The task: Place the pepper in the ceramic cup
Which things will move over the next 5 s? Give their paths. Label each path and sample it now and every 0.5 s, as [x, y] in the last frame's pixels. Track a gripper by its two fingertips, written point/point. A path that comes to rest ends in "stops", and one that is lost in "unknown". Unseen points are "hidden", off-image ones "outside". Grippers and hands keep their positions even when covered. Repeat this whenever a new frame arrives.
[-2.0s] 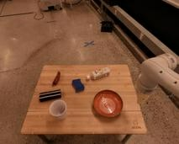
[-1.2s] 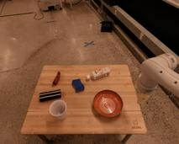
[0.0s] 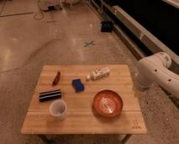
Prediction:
robot's right gripper: [134, 96]/[131, 86] [135, 96]/[130, 86] [131, 92]/[127, 82] [123, 92]/[119, 82] [125, 92]/[120, 82] [119, 92]/[114, 82] [117, 91]/[111, 82] [110, 88]/[105, 79] [111, 88]/[105, 80] [106, 84]/[100, 77] [98, 83]/[92, 76]

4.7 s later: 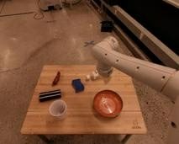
robot's right gripper: [105, 85]/[98, 78] [97, 82]/[90, 75] [93, 79]/[85, 73] [92, 79]/[85, 73] [86, 77]/[79, 71] [81, 77]/[74, 72] [81, 78]/[74, 72] [78, 78]/[71, 73] [76, 78]/[69, 73] [76, 78]/[70, 73] [71, 79]/[64, 74]

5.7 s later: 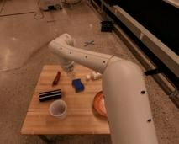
robot's right gripper: [73, 82]/[67, 76] [71, 83]/[65, 77] [68, 83]/[62, 77] [67, 85]/[62, 79] [67, 85]/[62, 79] [67, 88]/[62, 82] [68, 87]/[63, 82] [67, 88]/[62, 83] [67, 90]/[61, 84] [65, 88]/[61, 84] [67, 92]/[61, 87]

